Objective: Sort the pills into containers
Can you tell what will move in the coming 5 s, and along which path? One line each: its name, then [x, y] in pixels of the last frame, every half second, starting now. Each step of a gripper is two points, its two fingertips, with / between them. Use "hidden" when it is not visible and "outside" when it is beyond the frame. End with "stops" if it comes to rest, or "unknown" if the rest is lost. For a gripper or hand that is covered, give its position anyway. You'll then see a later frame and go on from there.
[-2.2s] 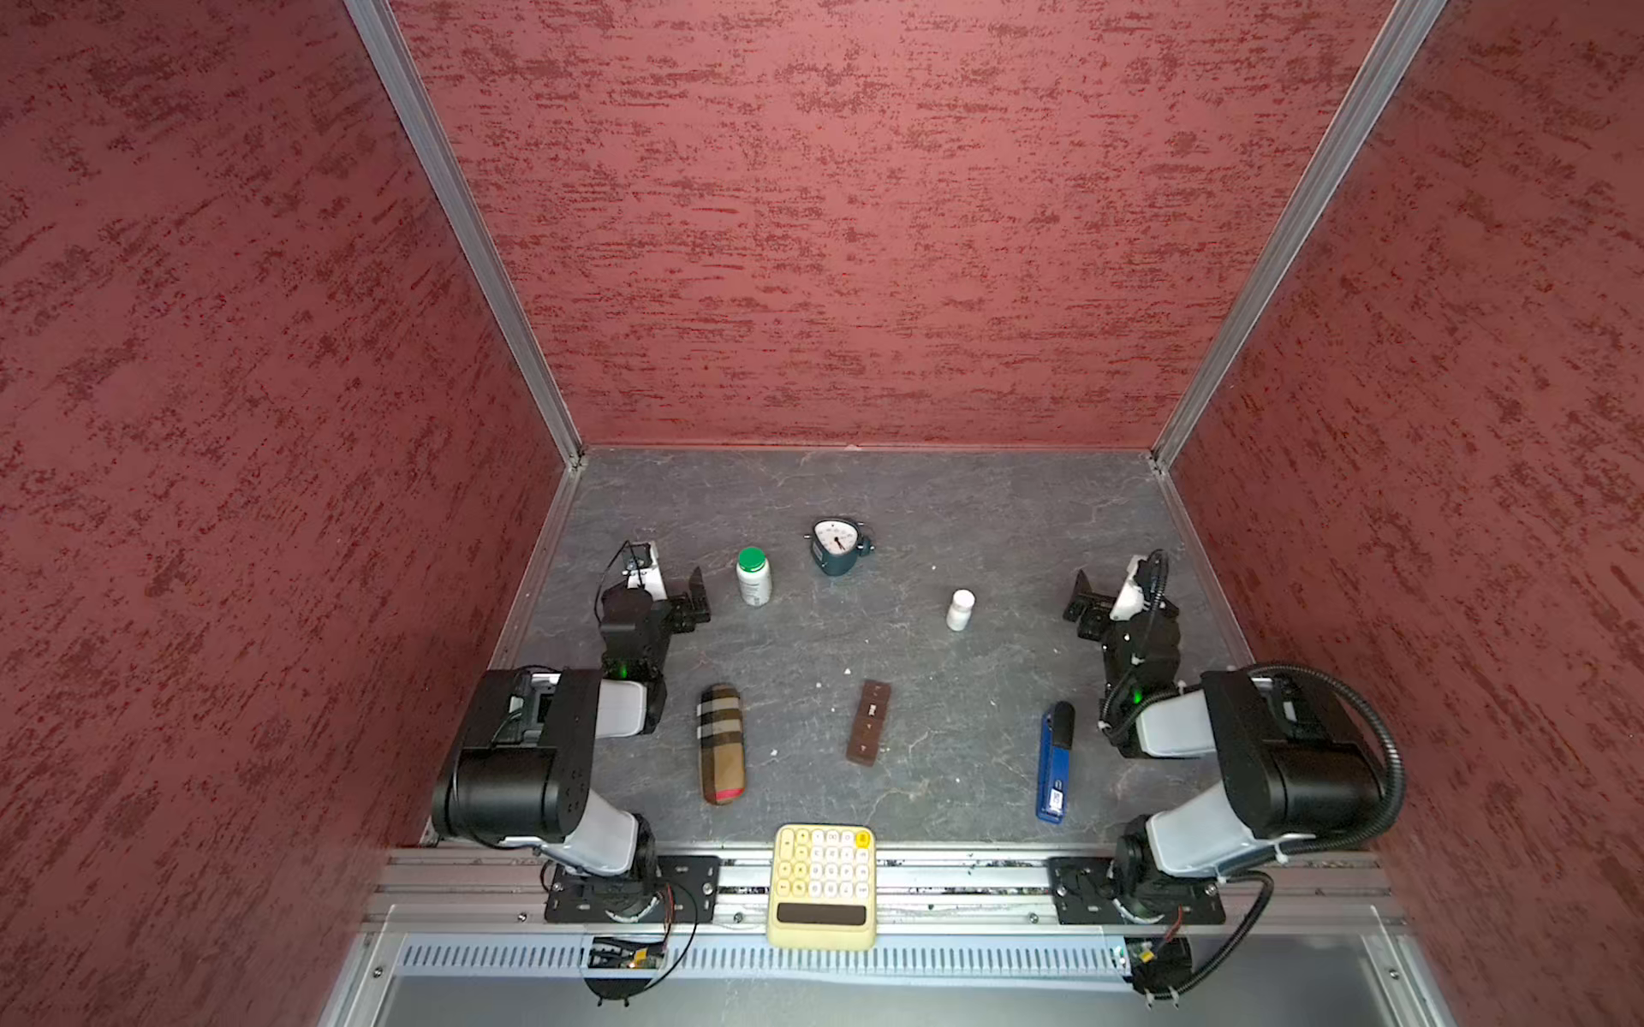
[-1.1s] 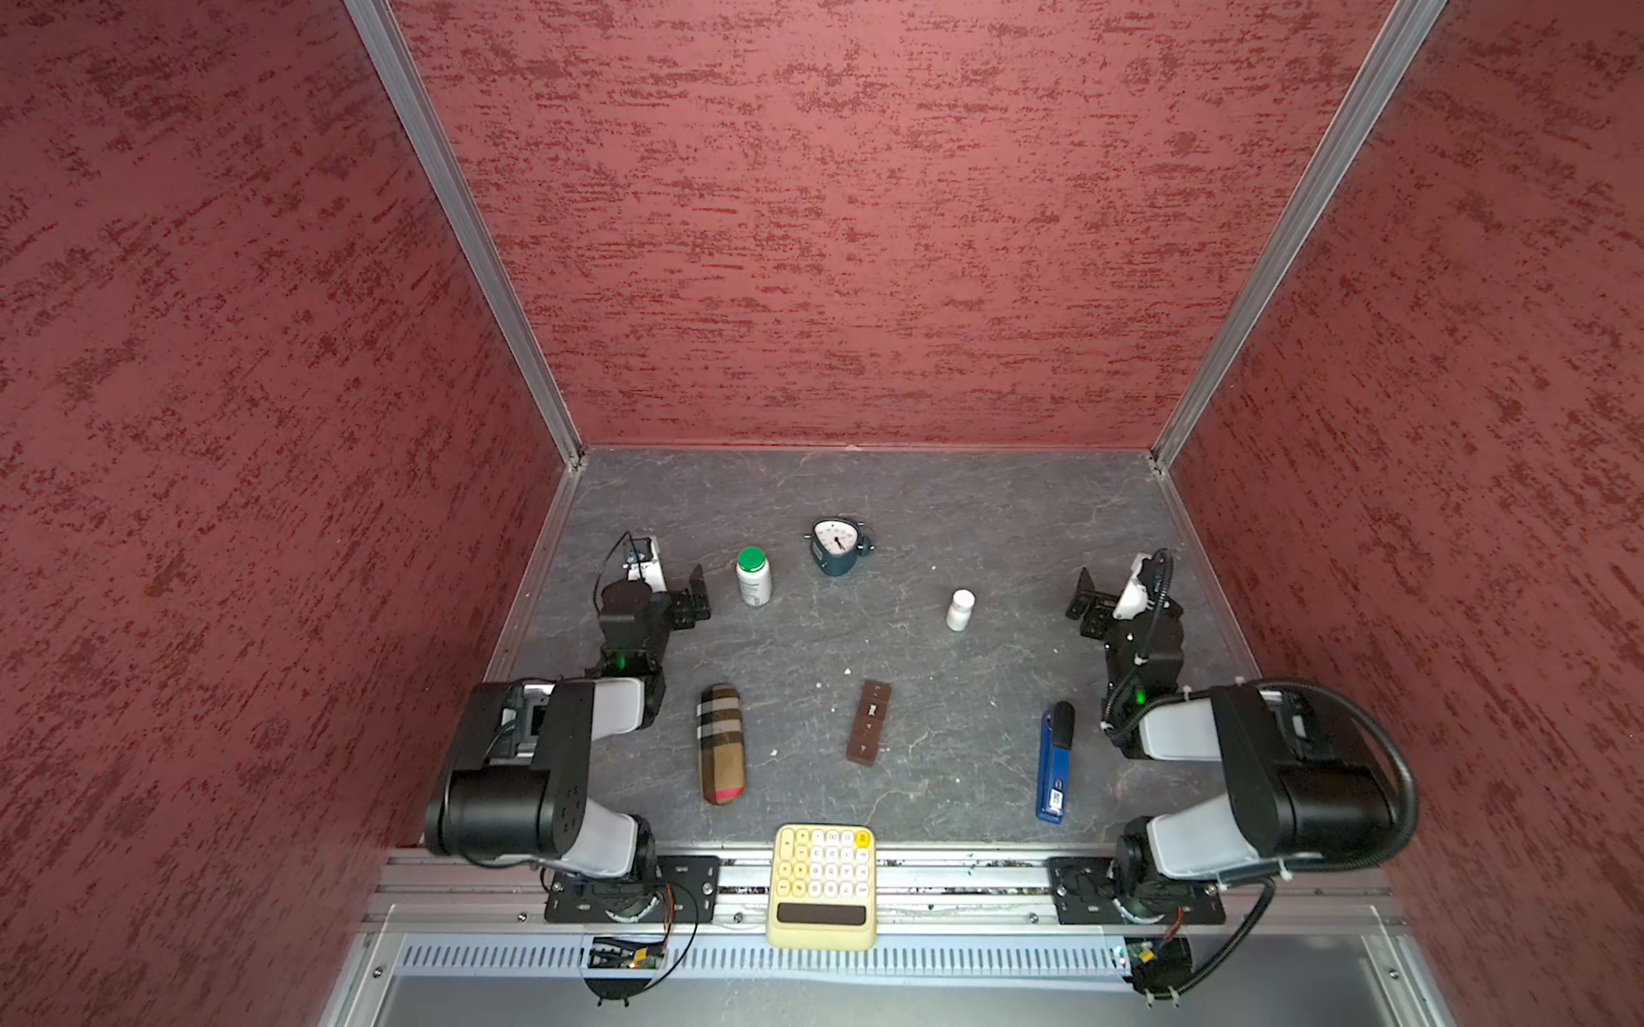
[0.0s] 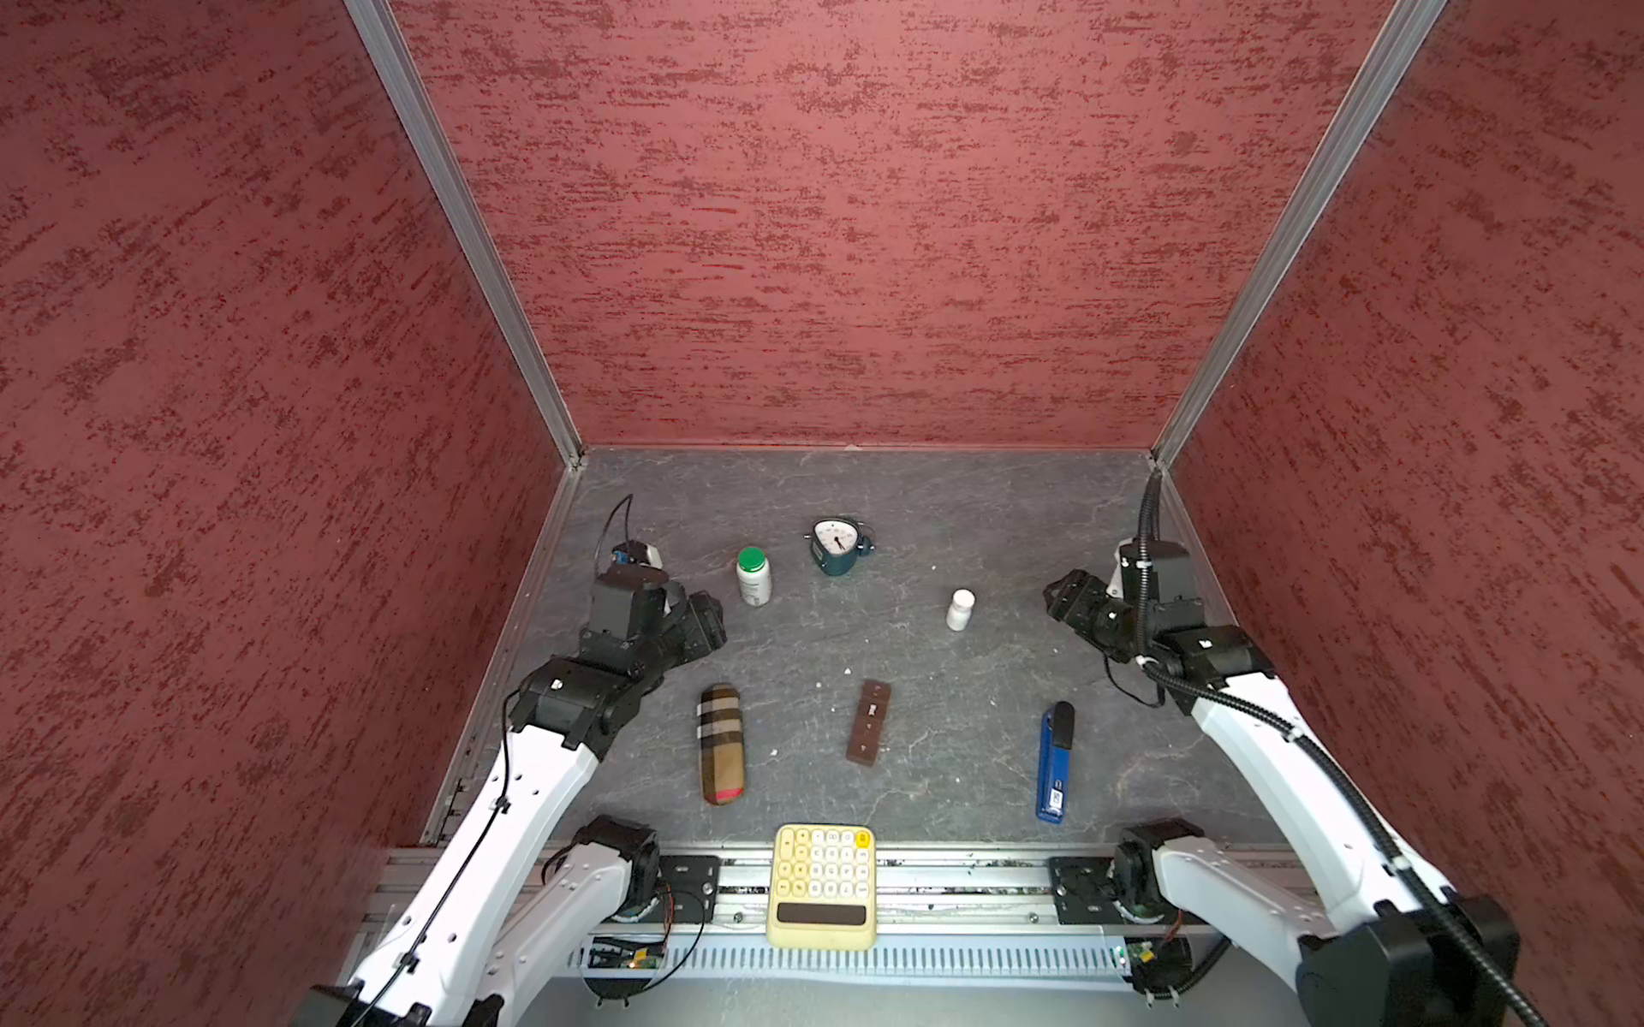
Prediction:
brown pill organizer: [868, 721] [868, 721] [868, 721] [868, 721] [868, 721] [870, 720] [872, 707] [875, 679] [879, 663] stops
robot's left gripper: [669, 622]/[717, 605] [686, 645]/[732, 627] [718, 686]/[761, 670] [709, 693]/[757, 674] [709, 693]/[757, 673] [714, 692]/[761, 674] [771, 681]/[806, 666] [840, 671]/[866, 662] [855, 668]/[878, 660] stops
robot's right gripper: [1049, 589]/[1084, 615] [958, 603]/[997, 620] [878, 680]/[924, 691] [838, 726]/[889, 737] [845, 739]/[887, 748] [852, 742]/[878, 747] [852, 725]/[880, 725] [863, 706]/[889, 701] stops

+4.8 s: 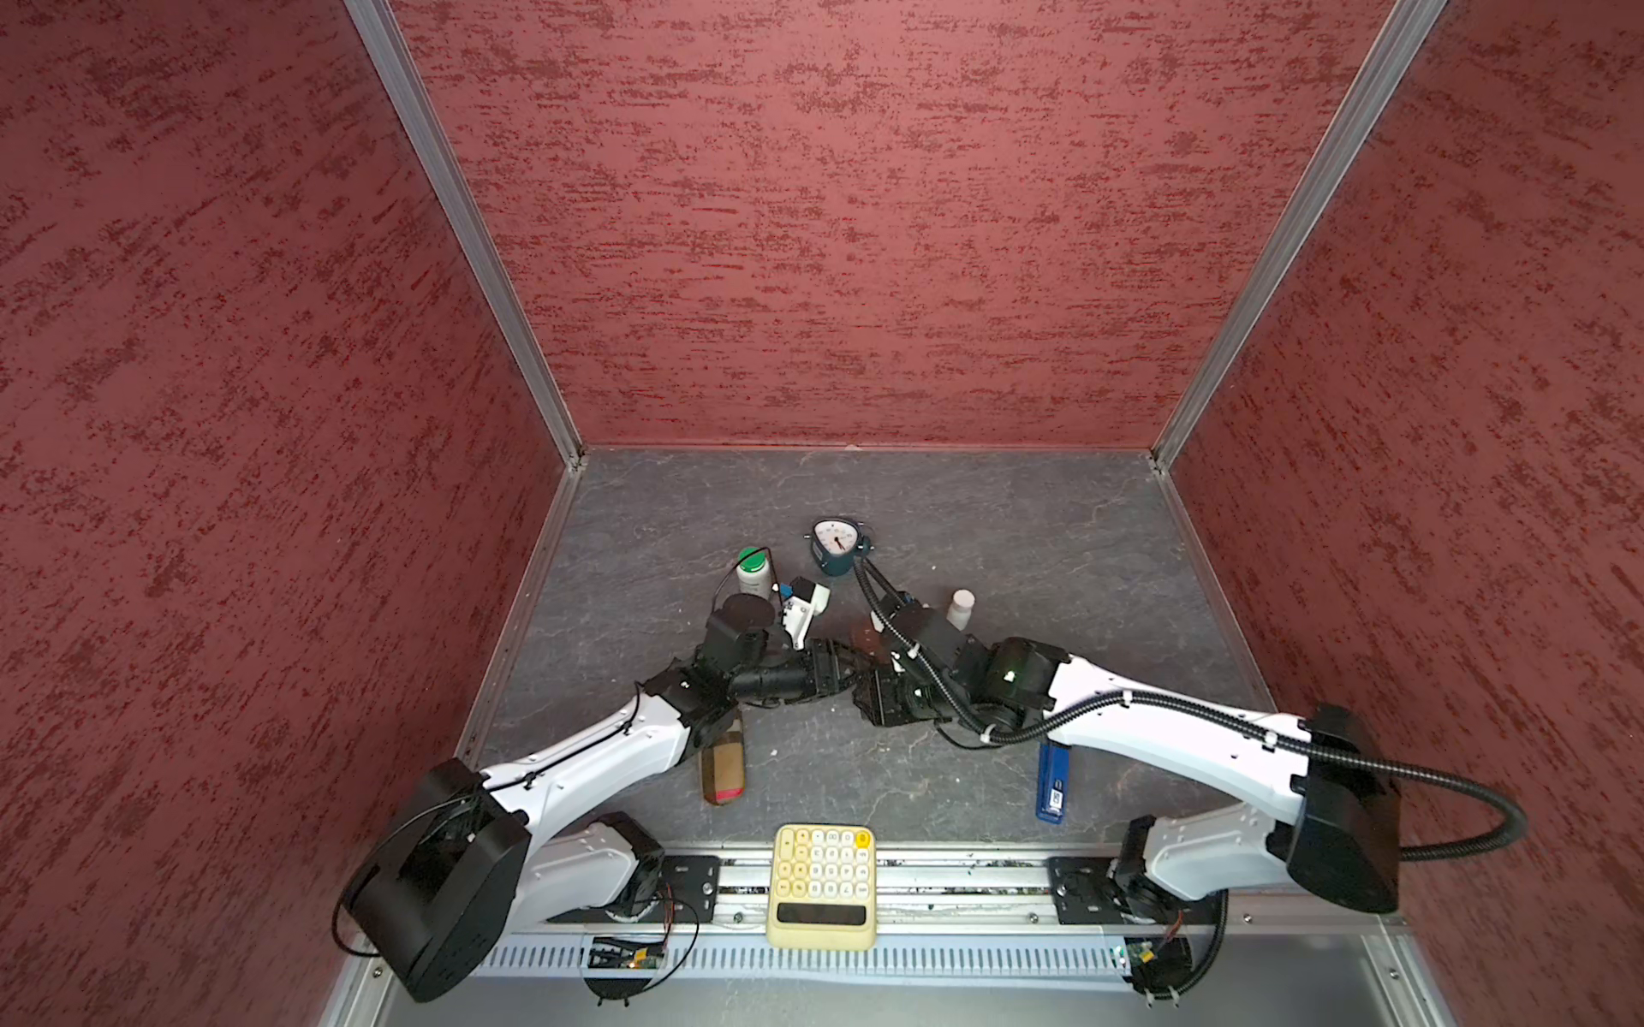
robot's right gripper: [856, 696]/[881, 692] [851, 696]/[884, 691] [851, 690]/[887, 685] [847, 695]/[875, 690] [854, 691]/[879, 688] [860, 691]/[884, 687] [863, 691]/[888, 687] [866, 688]/[893, 684] [890, 690]/[918, 685] [907, 680]/[931, 678] [901, 684]/[925, 682]

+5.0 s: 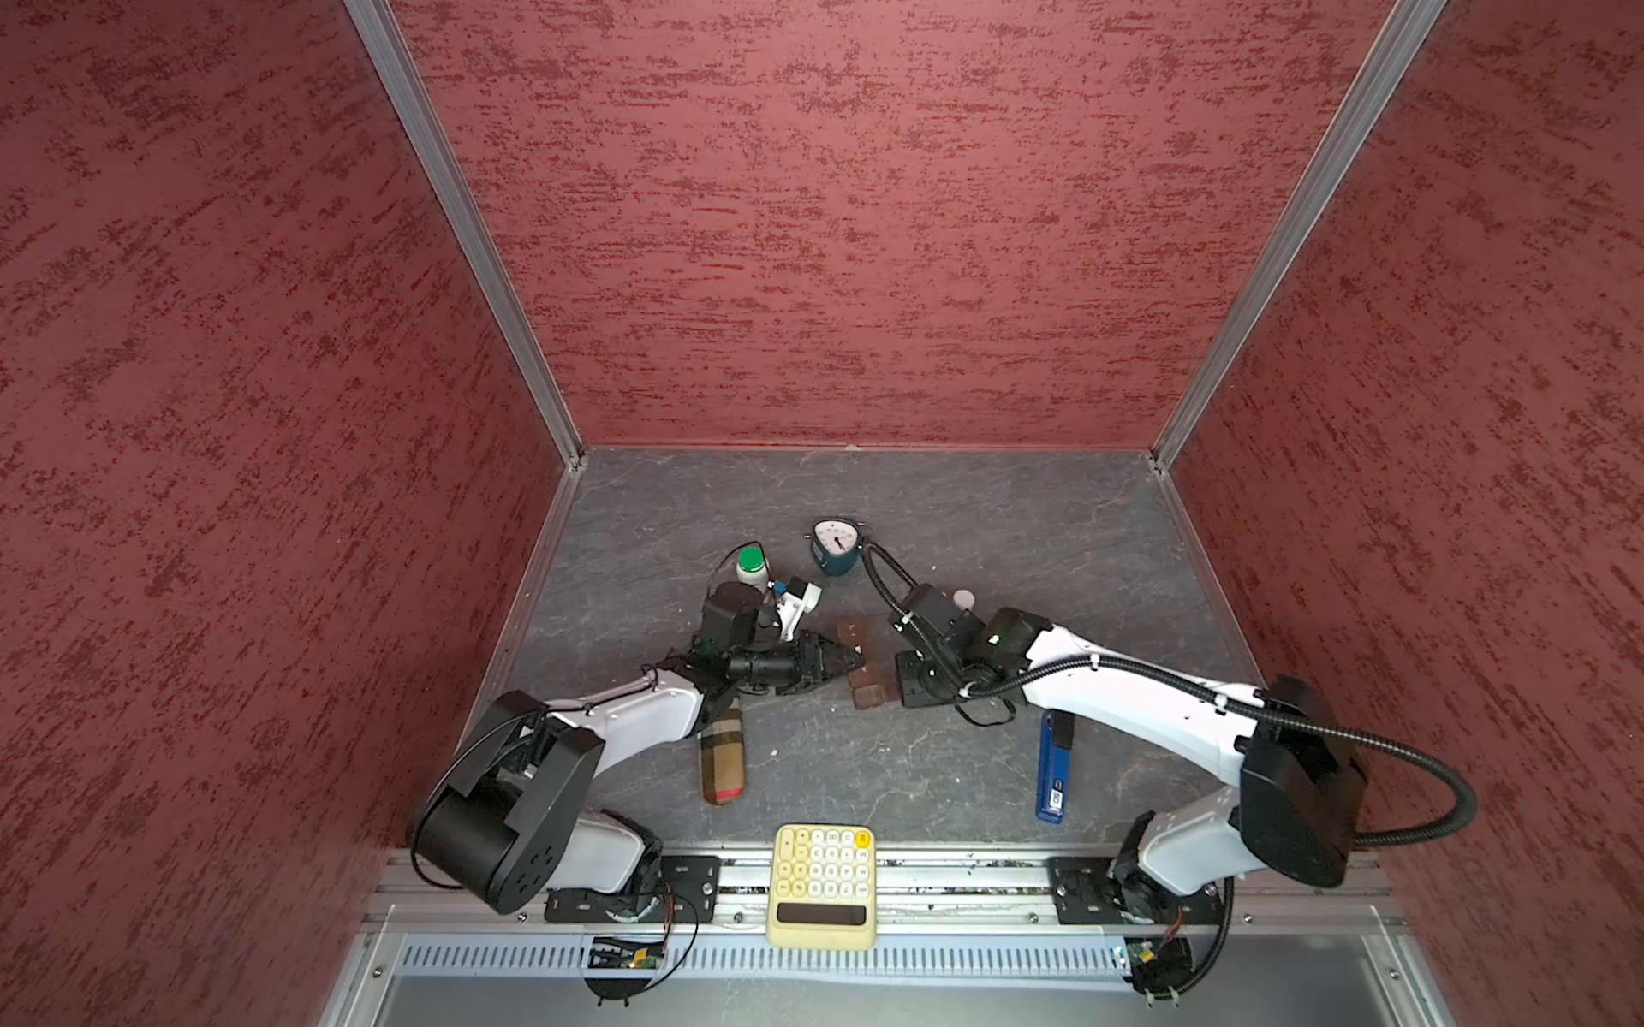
robot's left gripper: [856, 665]/[862, 662] [880, 662]/[888, 658] [894, 667]/[903, 663] [885, 676]/[901, 669] [864, 673]/[902, 660] [816, 613]/[864, 612] [670, 592]/[731, 584] [611, 642]/[673, 625] stops
robot's right gripper: [901, 685]/[924, 683] [955, 639]/[984, 641] [965, 649]/[996, 651] [966, 649]/[998, 652] [963, 649]/[1001, 652] [947, 622]/[990, 630] [869, 579]/[912, 588] [766, 571]/[813, 563] [741, 568]/[786, 543] [739, 573]/[777, 550] [739, 574]/[768, 556]

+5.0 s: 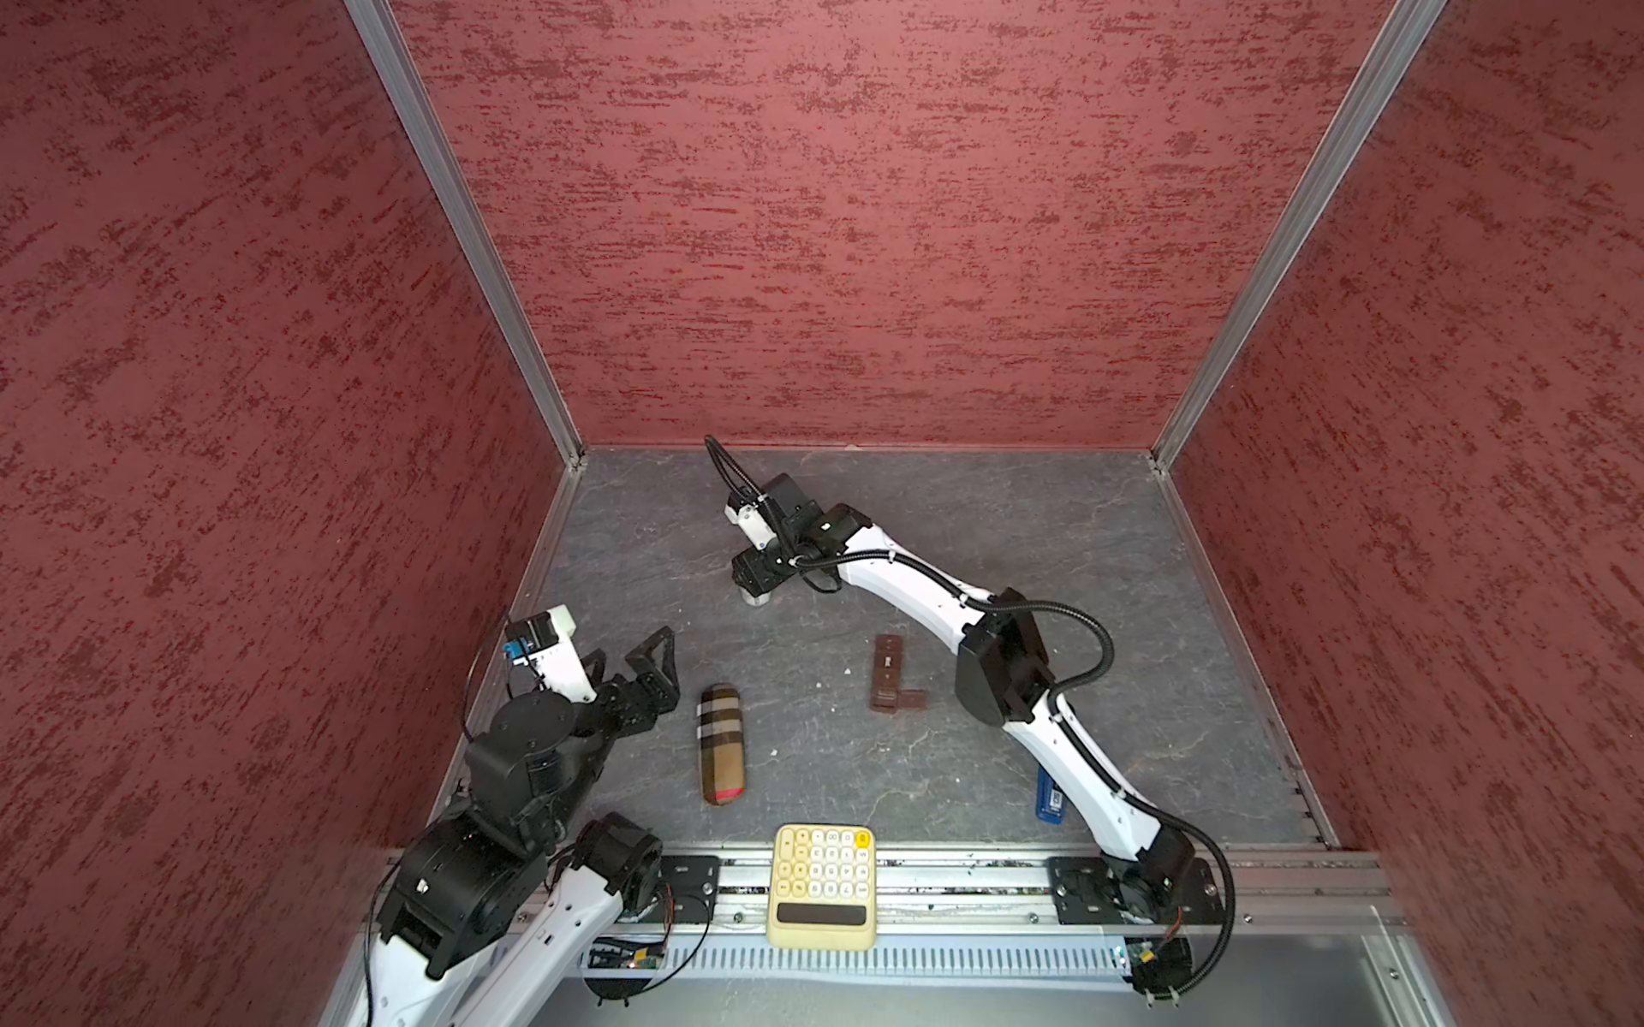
white pill bottle with green cap: [753, 575] [754, 574] [776, 566] [853, 571] [924, 613] [932, 624] [930, 624] [930, 624] [926, 625] [917, 629] [917, 642]
robot's left gripper: [606, 651]/[670, 631] [606, 651]/[670, 631] [624, 635]/[691, 625] [738, 605]/[787, 635] [864, 615]/[903, 676] [895, 608]/[928, 667] [913, 611]/[938, 661] [920, 614]/[938, 653] [925, 616]/[940, 649] [901, 627]/[915, 658] [902, 637]/[914, 670]
robot's right gripper: [739, 574]/[768, 556] [744, 569]/[766, 555] [756, 546]/[783, 535] [861, 548]/[891, 549] [930, 588]/[956, 599] [938, 602]/[961, 618] [934, 602]/[956, 618] [935, 602]/[957, 618] [937, 603]/[961, 619] [944, 586]/[972, 604] [941, 602]/[965, 620]

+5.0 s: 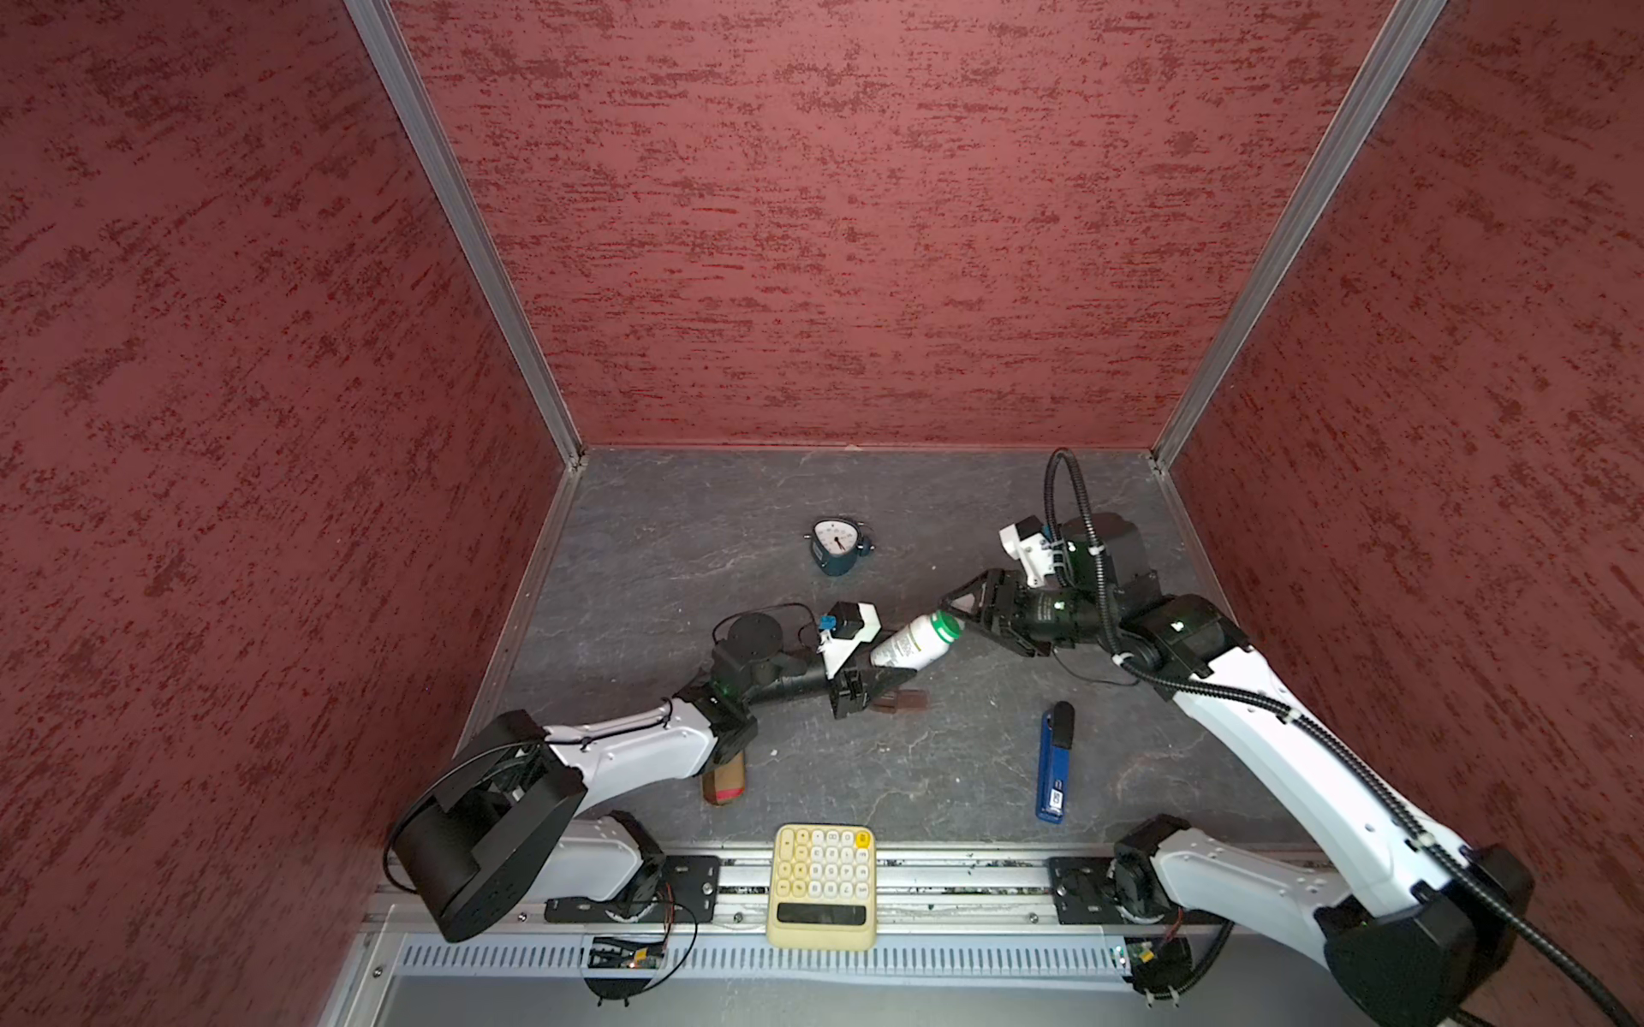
white pill bottle with green cap: [917, 642] [912, 650] [913, 652] [914, 654] [915, 655] [917, 655] [916, 655] [913, 656] [908, 664] [895, 686] [876, 693]
robot's left gripper: [902, 637]/[914, 670] [901, 641]/[912, 673] [901, 644]/[911, 676] [900, 649]/[910, 681] [903, 648]/[912, 680] [903, 647]/[913, 679] [899, 648]/[910, 679] [898, 648]/[909, 678] [892, 655]/[904, 685] [872, 686]/[886, 716] [850, 694]/[867, 722]
robot's right gripper: [941, 602]/[965, 620] [933, 617]/[951, 631] [930, 622]/[947, 633] [934, 629]/[949, 637] [948, 630]/[966, 636] [952, 632]/[974, 635] [949, 621]/[972, 626] [936, 611]/[953, 617] [932, 619]/[953, 624] [933, 620]/[959, 627] [916, 659]/[940, 673]

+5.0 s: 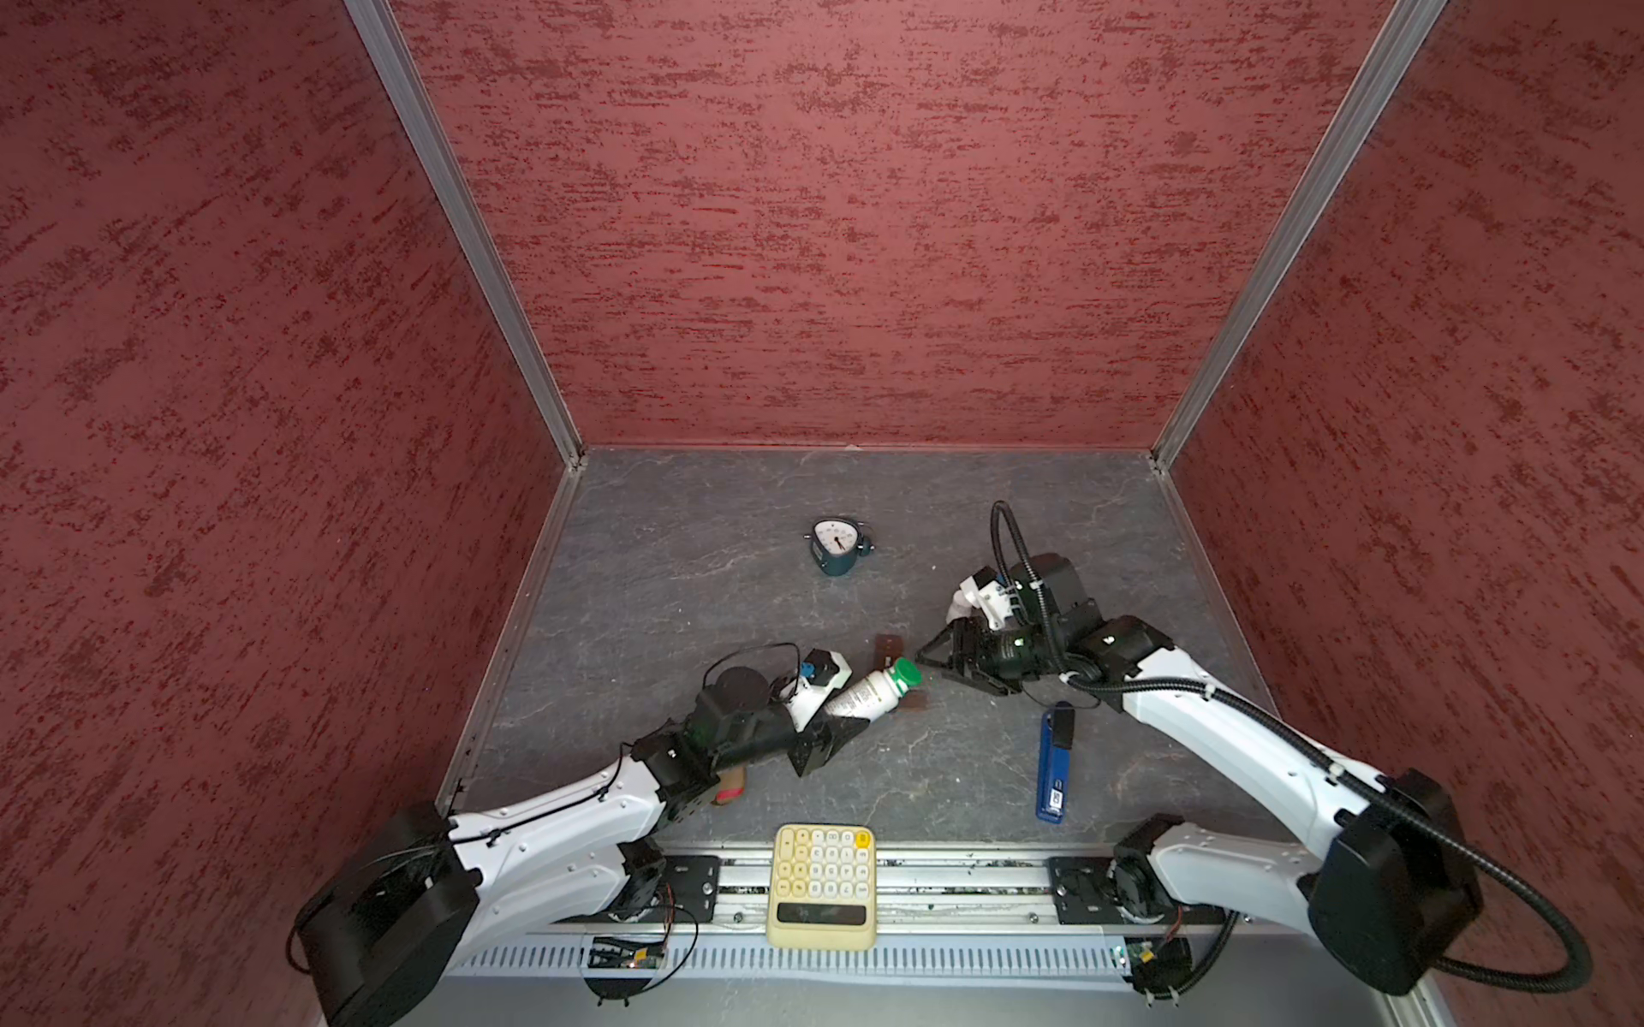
robot's right gripper: [916, 659]/[940, 673] [894, 664]/[916, 681] [892, 660]/[912, 676] [889, 643]/[908, 657] [884, 643]/[905, 656] [886, 663]/[913, 681] [881, 661]/[902, 678] stops

